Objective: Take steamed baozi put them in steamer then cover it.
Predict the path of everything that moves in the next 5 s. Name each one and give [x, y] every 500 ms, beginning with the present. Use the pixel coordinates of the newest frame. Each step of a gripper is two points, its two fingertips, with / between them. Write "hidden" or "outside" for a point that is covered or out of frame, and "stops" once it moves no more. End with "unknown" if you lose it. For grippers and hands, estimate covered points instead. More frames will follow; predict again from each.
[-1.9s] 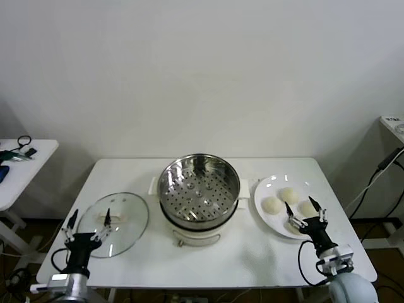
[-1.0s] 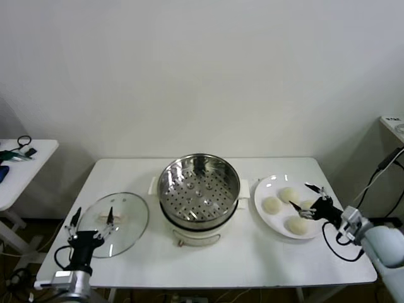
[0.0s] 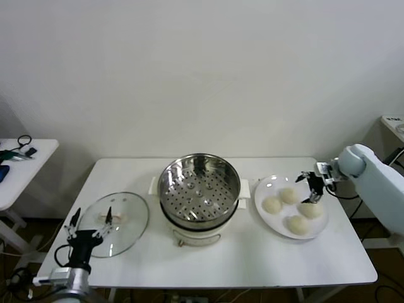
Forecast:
white baozi: [289, 195] [289, 195] [289, 195] [290, 193] [280, 184] [251, 164] [222, 145] [201, 163] [197, 175] stops
robot's left gripper: [79, 208]/[109, 207] [79, 210]/[109, 209] [79, 213]/[109, 212] [79, 214]/[108, 213] [77, 216]/[107, 214] [78, 217]/[109, 216] [77, 221]/[108, 221] [74, 224]/[105, 223] stops
robot's right gripper: [296, 183]/[302, 203] [289, 186]/[295, 205] [288, 187]/[294, 205] [291, 188]/[297, 203] [286, 169]/[294, 183] [251, 141]/[266, 152] [206, 145]/[226, 149] [189, 166]/[208, 166] [190, 177]/[208, 176] [189, 175]/[212, 174] [192, 163]/[215, 167]

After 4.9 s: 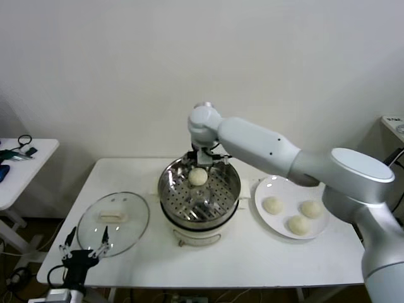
white baozi: [272, 205] [272, 205] [272, 205] [272, 205] [272, 205] [271, 197] [270, 188] [269, 178] [243, 153] [200, 149] [179, 176]
robot's left gripper: [74, 227]/[105, 226] [75, 226]/[106, 226] [75, 226]/[106, 225] [74, 228]/[106, 227] [74, 230]/[105, 229] [74, 231]/[105, 230] [73, 232]/[105, 231] [76, 230]/[107, 229] [83, 231]/[114, 230] [82, 233]/[113, 232] [79, 232]/[111, 231]
robot's right gripper: [190, 166]/[213, 168] [220, 147]/[235, 165] [261, 162]/[267, 182] [272, 187]/[278, 207] [275, 196]/[280, 215] [273, 197]/[278, 216] [273, 197]/[277, 213] [271, 173]/[274, 189] [245, 139]/[247, 156] [198, 145]/[200, 163] [181, 171]/[184, 189]

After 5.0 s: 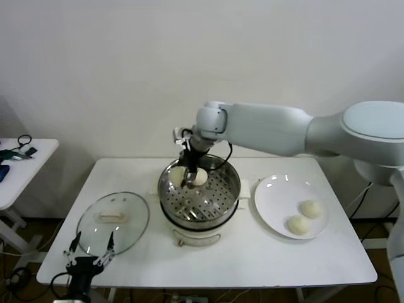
white baozi: [179, 176] [179, 192] [180, 196] stops
white baozi: [298, 225] [298, 225] [298, 225] [298, 225] [298, 225] [298, 225] [298, 225] [298, 224] [297, 220] [289, 199] [261, 168]
robot's right gripper: [181, 171]/[184, 189] [181, 184]/[185, 203] [183, 181]/[188, 202] [202, 169]/[209, 190] [250, 170]/[260, 191] [286, 194]/[296, 215] [296, 211]/[306, 232] [296, 215]/[306, 236] [295, 214]/[304, 232] [284, 192]/[297, 207] [252, 161]/[270, 171]

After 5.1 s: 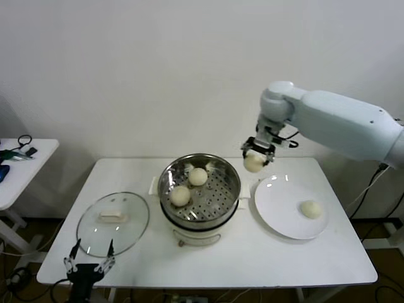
white baozi: [254, 162] [215, 177] [205, 198] [199, 210] stops
robot's right gripper: [243, 160]/[262, 168] [204, 178]/[225, 181] [194, 206]/[215, 205] [190, 213]/[216, 211] [194, 196]/[220, 198] [223, 167]/[242, 183] [276, 168]/[286, 189] [306, 189]/[314, 209] [313, 198]/[320, 218] [310, 200]/[317, 220] [310, 201]/[315, 217]

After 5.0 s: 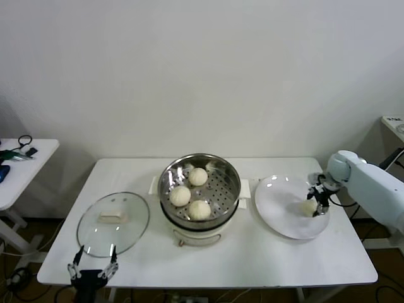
white baozi: [310, 208] [294, 182] [255, 155] [223, 165] [217, 181] [217, 187] [217, 191] stops
robot's left gripper: [83, 245]/[114, 245] [85, 243]/[116, 243] [90, 241]/[120, 242] [91, 241]/[121, 243] [89, 241]/[119, 242] [88, 240]/[119, 241] [88, 239]/[119, 240] [85, 237]/[116, 238] [83, 232]/[115, 234] [82, 228]/[114, 230] [77, 219]/[108, 226]
robot's right gripper: [310, 201]/[315, 217] [292, 177]/[296, 192] [252, 146]/[255, 162] [223, 159]/[227, 176] [217, 176]/[221, 193] [218, 183]/[223, 200] [215, 177]/[222, 198] [216, 156]/[221, 178] [226, 140]/[220, 162] [252, 134]/[236, 150] [273, 153]/[253, 163]

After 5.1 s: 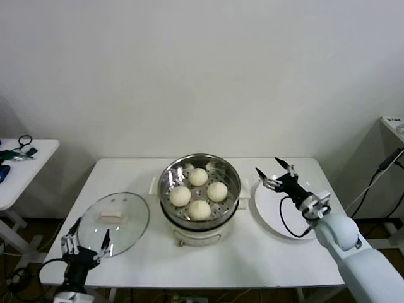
glass lid with white handle: [113, 225] [113, 225] [113, 225] [113, 225] [113, 225] [113, 225] [111, 224] [105, 223] [93, 220] [106, 207] [119, 194]
robot's left gripper: [78, 218]/[108, 227] [96, 213]/[109, 230] [103, 210]/[109, 226] [106, 203]/[110, 219] [107, 198]/[111, 213] [109, 196]/[113, 209] [113, 201]/[114, 205] [110, 202]/[111, 203] [96, 198]/[97, 199] [85, 186]/[86, 187] [114, 169]/[115, 171]
robot's right gripper: [276, 159]/[256, 168] [283, 181]/[263, 189] [284, 187]/[264, 195] [285, 190]/[265, 199] [283, 192]/[263, 201] [281, 194]/[261, 203] [280, 195]/[261, 205] [280, 194]/[261, 204] [281, 192]/[262, 202] [282, 189]/[263, 199] [279, 188]/[260, 197]

